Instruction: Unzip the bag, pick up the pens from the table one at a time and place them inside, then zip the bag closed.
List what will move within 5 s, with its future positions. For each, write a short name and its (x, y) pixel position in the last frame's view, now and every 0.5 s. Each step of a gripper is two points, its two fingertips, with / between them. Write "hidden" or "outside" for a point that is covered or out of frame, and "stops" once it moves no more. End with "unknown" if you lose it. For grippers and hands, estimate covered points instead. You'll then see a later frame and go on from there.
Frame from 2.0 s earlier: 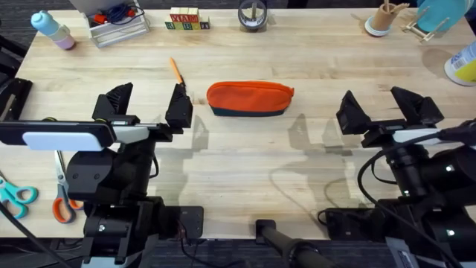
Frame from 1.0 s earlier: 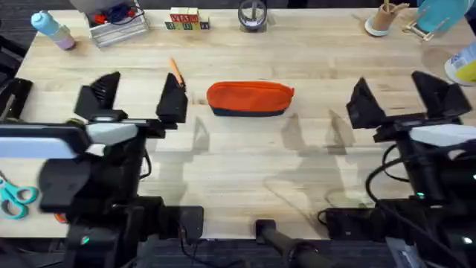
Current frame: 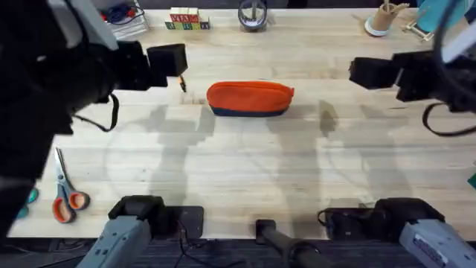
robot's left gripper: (125, 50)/(172, 51) (145, 64)/(185, 63) (152, 66)/(190, 66) (170, 58)/(204, 73) (162, 48)/(195, 70) (193, 46)/(212, 76) (197, 40)/(210, 69) (205, 58)/(213, 81) (217, 73)/(222, 97) (218, 75)/(222, 99) (219, 83)/(221, 90)
robot's right gripper: (358, 62)/(400, 59) (330, 77)/(365, 75) stops

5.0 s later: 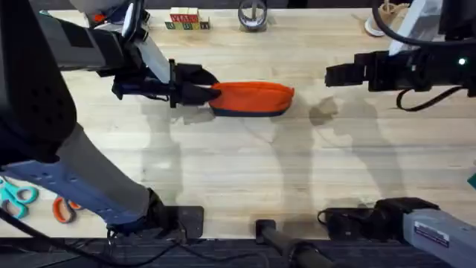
robot's right gripper: (329, 78)/(364, 77) (329, 78)/(364, 77) (329, 79)/(364, 77) (331, 92)/(362, 70) (334, 99)/(359, 68) (345, 99)/(370, 66) (340, 101)/(358, 64) (328, 103)/(336, 64) (317, 106)/(321, 69) (310, 100)/(312, 66) (308, 98)/(307, 68)

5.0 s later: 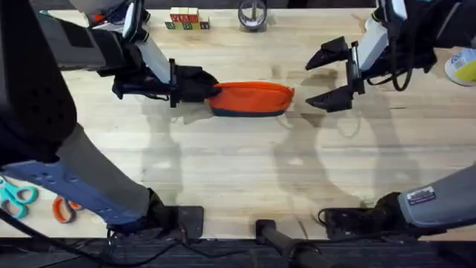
robot's right gripper: (308, 98)/(307, 68) (301, 103)/(299, 74) (297, 102)/(295, 73) (295, 105)/(292, 77) (294, 107)/(291, 79) (290, 109)/(286, 81) (291, 111)/(287, 83) (291, 111)/(287, 83) (291, 110)/(287, 84) (288, 97)/(288, 97) (289, 98)/(289, 98)

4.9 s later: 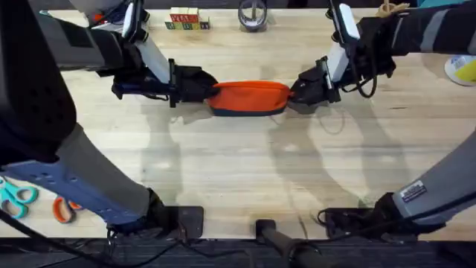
robot's right gripper: (288, 97)/(288, 97) (289, 102)/(289, 102) (292, 94)/(292, 94) (290, 87)/(290, 87) (288, 83)/(288, 83) (275, 83)/(275, 83) (258, 85)/(258, 85) (243, 84)/(243, 84) (232, 82)/(232, 82) (225, 84)/(225, 84) (228, 95)/(221, 72)

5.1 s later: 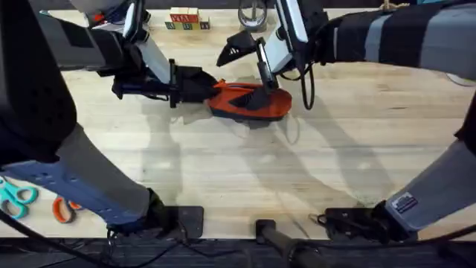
robot's left gripper: (220, 87)/(220, 87) (220, 87)/(220, 87) (218, 75)/(222, 99) (217, 75)/(222, 100) (212, 75)/(217, 99) (200, 64)/(206, 89) (183, 58)/(196, 88) (166, 59)/(190, 87) stops
robot's right gripper: (229, 100)/(219, 67) (229, 102)/(219, 65) (229, 101)/(219, 65) (236, 92)/(229, 55) (252, 66)/(251, 26) (277, 59)/(280, 18) (292, 81)/(297, 45) (305, 100)/(312, 65) (306, 101)/(313, 68) (310, 84)/(310, 84) (307, 85)/(307, 85)

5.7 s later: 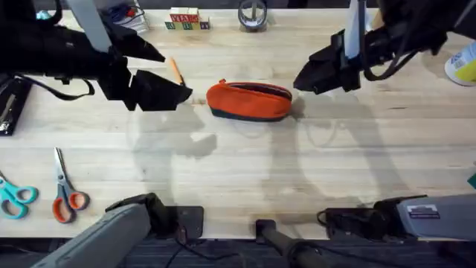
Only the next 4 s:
robot's right gripper: (295, 83)/(295, 83) (288, 91)/(288, 91) (280, 95)/(280, 95) (278, 93)/(278, 93) (268, 93)/(268, 93) (267, 106)/(267, 89) (267, 112)/(266, 85) (267, 112)/(266, 85) (271, 96)/(272, 62)

